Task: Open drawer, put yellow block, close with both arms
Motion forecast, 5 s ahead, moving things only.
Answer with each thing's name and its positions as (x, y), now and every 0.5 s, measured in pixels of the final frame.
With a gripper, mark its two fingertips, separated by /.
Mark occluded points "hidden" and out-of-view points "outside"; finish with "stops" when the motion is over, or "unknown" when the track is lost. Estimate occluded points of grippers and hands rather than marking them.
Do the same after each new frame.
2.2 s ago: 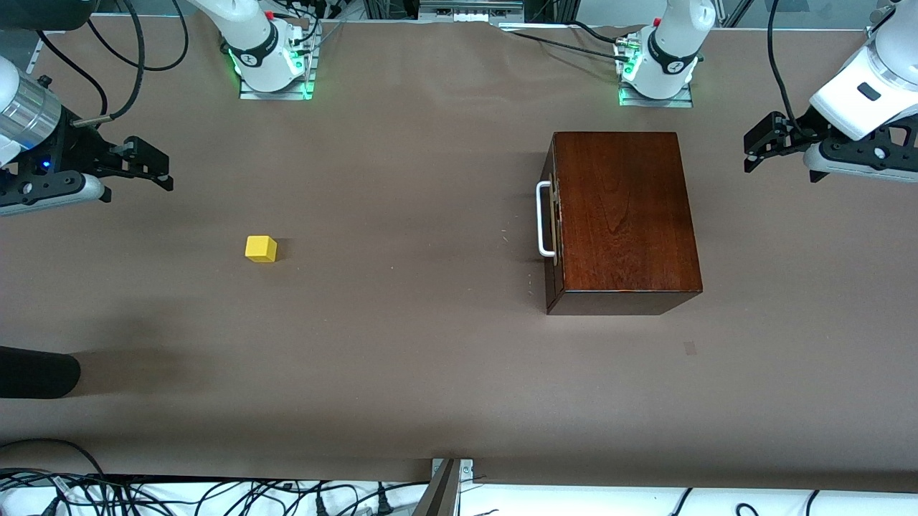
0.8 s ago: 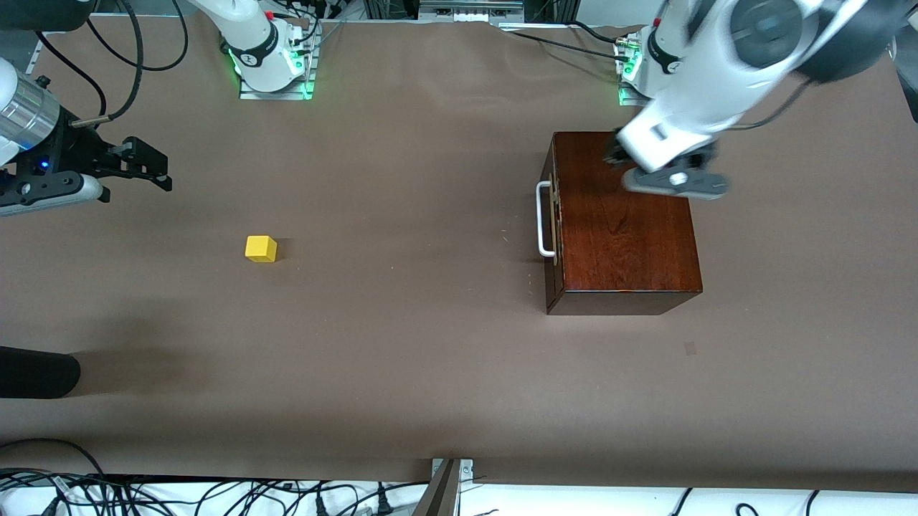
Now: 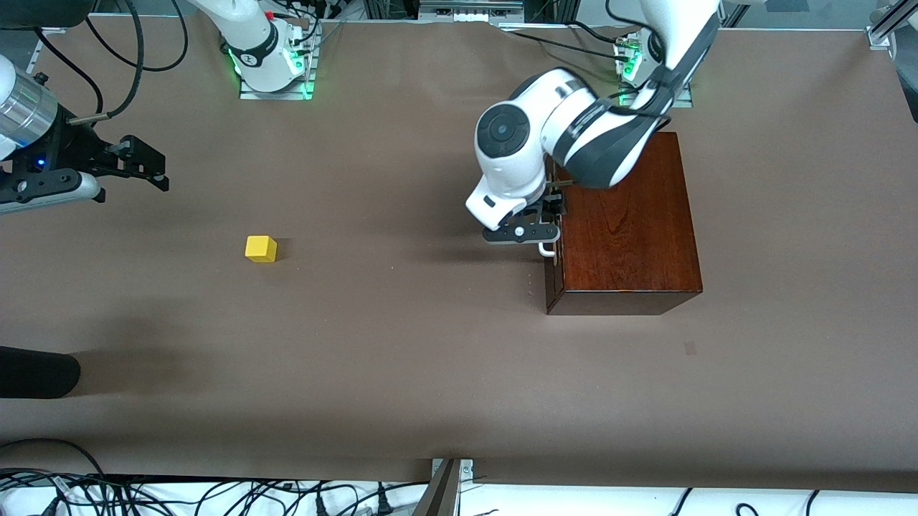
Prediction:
wooden drawer with white handle: (615, 219) (615, 219) (614, 219) (608, 219) (592, 219) (584, 219) (580, 219) (577, 219) stops
robot's left gripper: (505, 219)/(549, 217) (507, 230)/(548, 226) (502, 232)/(543, 229) (490, 237)/(529, 233) (472, 235)/(512, 233) (466, 235)/(505, 234) (462, 239)/(502, 236) (458, 237)/(497, 235) stops
robot's right gripper: (106, 197)/(165, 187) (106, 200)/(164, 190) (106, 201)/(164, 191) (106, 201)/(164, 191) (106, 201)/(164, 192) (121, 213)/(176, 204) (128, 223)/(183, 214) (148, 228)/(199, 219) (162, 239)/(211, 232) (187, 251)/(232, 246) (208, 253)/(249, 251)

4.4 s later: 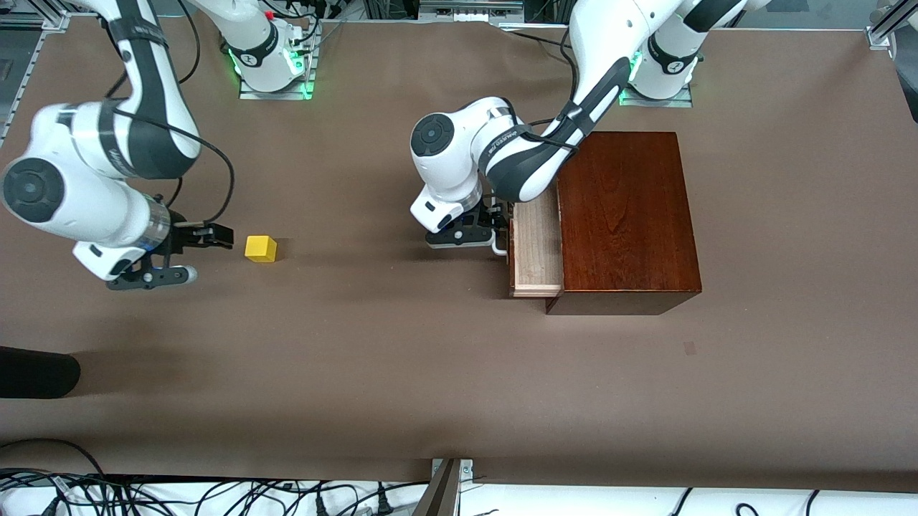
yellow block: (261, 248) (261, 248) (261, 248) (261, 248) (261, 248) (261, 248) hidden hidden hidden (508, 179) (532, 179)
robot's left gripper: (455, 236)/(494, 234) (455, 234)/(494, 232) (455, 226)/(494, 224) (463, 206)/(511, 203) (586, 212)/(644, 210) (675, 199)/(736, 203) (759, 208)/(820, 208) (770, 208)/(831, 207) (793, 208)/(854, 208) (790, 208)/(852, 209) (780, 207)/(841, 209)
robot's right gripper: (182, 249)/(228, 244) (204, 252)/(246, 250) (230, 257)/(269, 256) (241, 253)/(278, 252) (242, 250)/(279, 249) (250, 250)/(277, 249) (250, 255)/(272, 253) (276, 254)/(302, 245) (397, 215)/(417, 196) (510, 188)/(518, 167) (532, 192)/(534, 171)

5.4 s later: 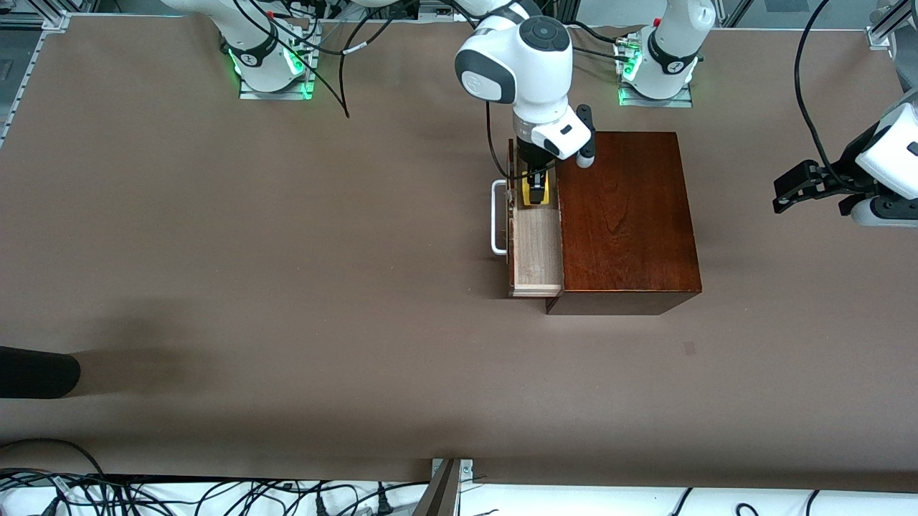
wooden drawer with white handle: (571, 219) (571, 219) (571, 219) (571, 219) (571, 219) (574, 219) (580, 219) (586, 219) (607, 219) (615, 219) (615, 219)
robot's left gripper: (778, 207)/(839, 209) (778, 207)/(839, 209) (778, 207)/(839, 209) (764, 204)/(825, 208) (684, 184)/(731, 203) (591, 163)/(616, 208) (485, 168)/(485, 211) (492, 201)/(488, 240) (527, 201)/(525, 241) (536, 200)/(535, 240) (515, 172)/(529, 214)
robot's right gripper: (535, 202)/(535, 182) (529, 211)/(528, 191) (529, 216)/(527, 191) (526, 221)/(529, 185) (378, 248)/(413, 204) (185, 237)/(242, 205) (124, 210)/(180, 193) (120, 206)/(177, 191) stops

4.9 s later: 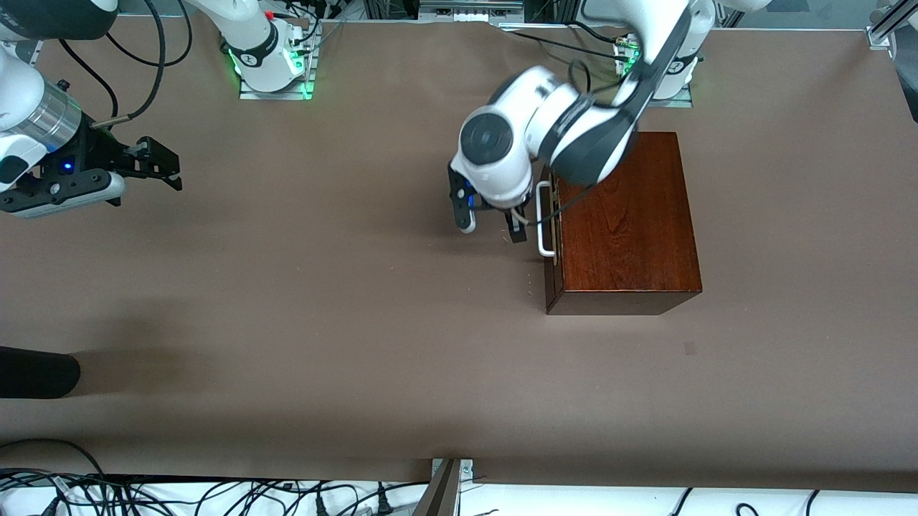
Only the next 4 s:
robot's left gripper: (514, 190)/(521, 232) (580, 151)/(625, 181) (741, 189)/(805, 201) (784, 195)/(845, 193) (767, 184)/(826, 185) stops

